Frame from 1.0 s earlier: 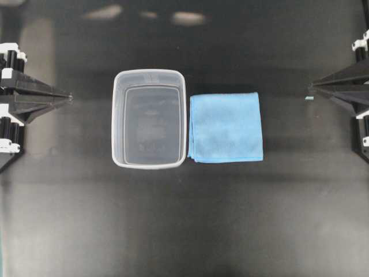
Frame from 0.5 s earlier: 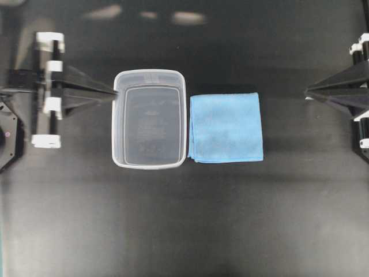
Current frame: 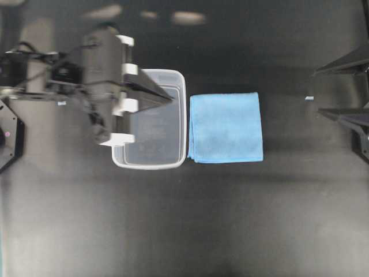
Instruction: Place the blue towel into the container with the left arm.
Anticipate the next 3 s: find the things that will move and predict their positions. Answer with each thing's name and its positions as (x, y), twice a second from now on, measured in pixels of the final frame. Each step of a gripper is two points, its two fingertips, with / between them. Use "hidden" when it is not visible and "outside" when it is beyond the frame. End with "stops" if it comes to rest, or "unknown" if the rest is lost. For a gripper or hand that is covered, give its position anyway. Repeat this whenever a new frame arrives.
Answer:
blue towel: (225, 128) (225, 128) (226, 126) (227, 123) (228, 121) (210, 118) (162, 114)
robot's left gripper: (170, 94)/(170, 100) (216, 84)/(219, 126) (229, 106)/(231, 142) (226, 115)/(227, 139) (230, 128)/(230, 134) (193, 98)/(194, 105) (150, 105)/(150, 112)
robot's right gripper: (324, 115)/(319, 66) (347, 110)/(340, 60) (353, 115)/(344, 64) stops

